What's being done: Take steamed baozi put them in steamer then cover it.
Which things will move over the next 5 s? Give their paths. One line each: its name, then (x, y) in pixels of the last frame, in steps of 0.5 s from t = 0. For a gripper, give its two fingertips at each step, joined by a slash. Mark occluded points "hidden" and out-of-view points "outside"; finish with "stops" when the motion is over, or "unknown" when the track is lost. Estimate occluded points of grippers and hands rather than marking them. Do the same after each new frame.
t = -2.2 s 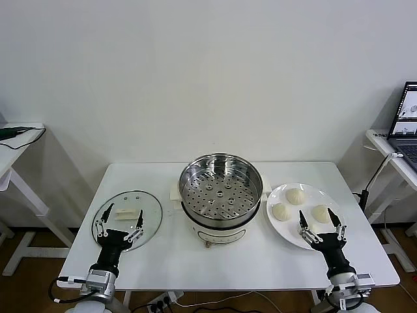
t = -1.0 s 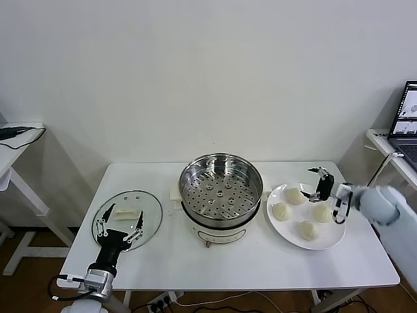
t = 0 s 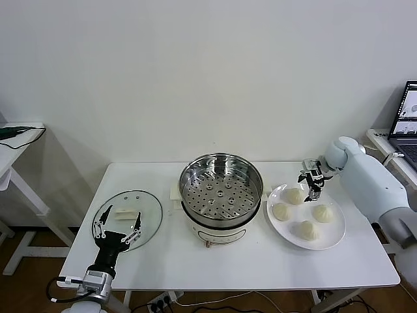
white baozi: (295, 196) (295, 196) (294, 196) (294, 194) (304, 178) (277, 165) (248, 159) (226, 168) (220, 174) stops
robot's right gripper: (302, 182)/(308, 202) (299, 185)/(305, 205) (297, 187)/(303, 206) (298, 188)/(303, 203) (304, 171)/(311, 187) (280, 146)/(297, 159) (238, 154)/(258, 160) (216, 166)/(235, 168) (213, 172)/(230, 174) (212, 170)/(235, 174) (241, 147)/(263, 162)

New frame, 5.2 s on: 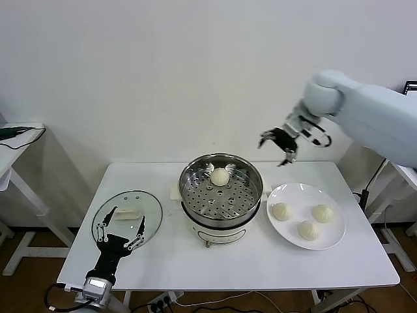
white baozi: (281, 211) (281, 211) (281, 211) (282, 211) (288, 205) (294, 200) (290, 195) (260, 191) (229, 187) (207, 185) (204, 188)
robot's left gripper: (114, 207)/(144, 216) (116, 206)/(145, 216) (115, 207)/(145, 216) (117, 208)/(146, 217) (117, 208)/(146, 217) (117, 208)/(146, 217) (117, 205)/(147, 214) (113, 202)/(143, 211) (109, 201)/(139, 210) stops
robot's right gripper: (263, 148)/(282, 167) (295, 177)/(305, 199) (290, 195)/(296, 217) (286, 201)/(290, 221) (285, 204)/(288, 220) (288, 203)/(291, 218) (302, 182)/(306, 198) (273, 167)/(277, 185) (228, 169)/(231, 187) (208, 179)/(212, 195) (202, 181)/(206, 203)

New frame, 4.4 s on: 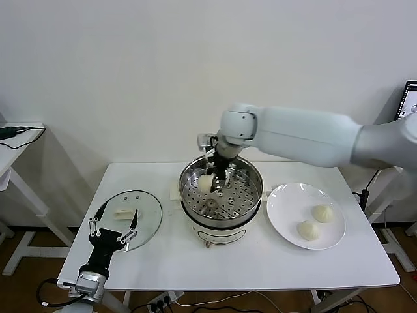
white baozi: (207, 184) (205, 187) (202, 190) (199, 193) stops
white baozi: (309, 230) (309, 230) (309, 230) (309, 230) (309, 230) (309, 230) (309, 230) (308, 221) (294, 195) (266, 157) (233, 177)
robot's left gripper: (106, 201)/(137, 210) (106, 202)/(136, 211) (108, 203)/(139, 212) (110, 202)/(141, 211) stops
robot's right gripper: (211, 176)/(215, 192) (202, 181)/(206, 202) (222, 174)/(227, 196) (290, 182)/(299, 206) (314, 206)/(324, 229) (312, 218)/(321, 240) (310, 221)/(317, 243) (311, 222)/(316, 237) (301, 185)/(307, 201) (265, 150)/(278, 163) (225, 173)/(242, 177)

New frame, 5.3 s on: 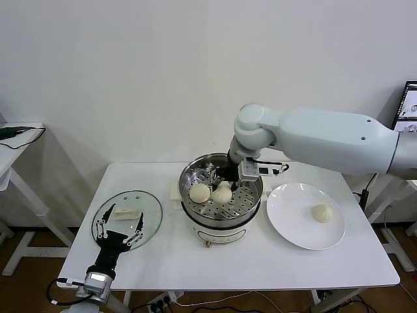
white baozi: (222, 194) (220, 208) stops
white baozi: (323, 213) (323, 213) (323, 213) (323, 213) (323, 213) (323, 213) (323, 213) (323, 213) (323, 213) (316, 209) (301, 198)
robot's right gripper: (215, 191)/(233, 192) (213, 206)/(231, 207) (212, 208)/(234, 209) (222, 184)/(248, 189) (279, 159)/(299, 179) (317, 180)/(328, 202) (328, 195)/(335, 217) (327, 201)/(332, 222) (323, 205)/(328, 224) (326, 206)/(330, 220) (328, 189)/(331, 205)

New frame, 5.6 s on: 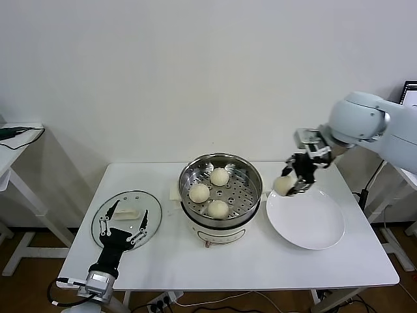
white baozi: (283, 186) (252, 185) (246, 186) (244, 190) (243, 194) stops
robot's left gripper: (117, 200)/(147, 210) (114, 200)/(144, 209) (113, 201)/(142, 210) (112, 202)/(141, 212) (113, 203)/(142, 212) (114, 205)/(144, 214) (110, 198)/(141, 207) (114, 195)/(144, 203) (113, 196)/(143, 204) (117, 205)/(136, 217) (119, 208)/(129, 221)
robot's right gripper: (286, 178)/(291, 197) (254, 178)/(259, 196) (249, 179)/(252, 195) (245, 183)/(248, 199) (244, 182)/(247, 203) (253, 162)/(254, 184) (269, 129)/(259, 151) (311, 121)/(286, 133) (328, 185)/(300, 186) (328, 212)/(300, 210) (326, 221)/(298, 218)

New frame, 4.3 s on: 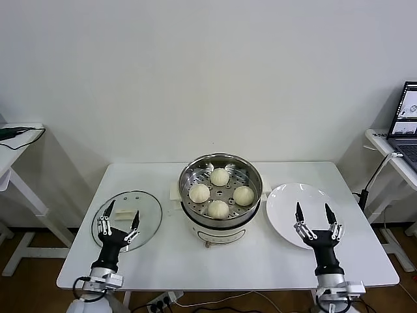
glass lid with cream handle: (127, 221) (127, 221) (127, 221) (127, 221) (127, 221) (125, 217) (115, 205) (115, 195) (156, 187) (194, 178) (207, 177)
robot's left gripper: (113, 199)/(139, 210) (120, 210)/(131, 223) (121, 204)/(128, 217) (122, 196)/(129, 209) (125, 195)/(129, 205) (128, 199)/(129, 201) (114, 187)/(115, 189) (109, 168)/(111, 171) (154, 159)/(155, 162) (194, 151)/(195, 154) (212, 151)/(212, 153)
robot's right gripper: (328, 204)/(300, 203) (326, 219)/(298, 216) (326, 223)/(297, 220) (325, 226)/(297, 223) (325, 228)/(297, 225) (322, 228)/(294, 226) (320, 225)/(292, 223) (321, 221)/(293, 219) (325, 220)/(297, 217) (326, 222)/(297, 219) (327, 223)/(297, 220)

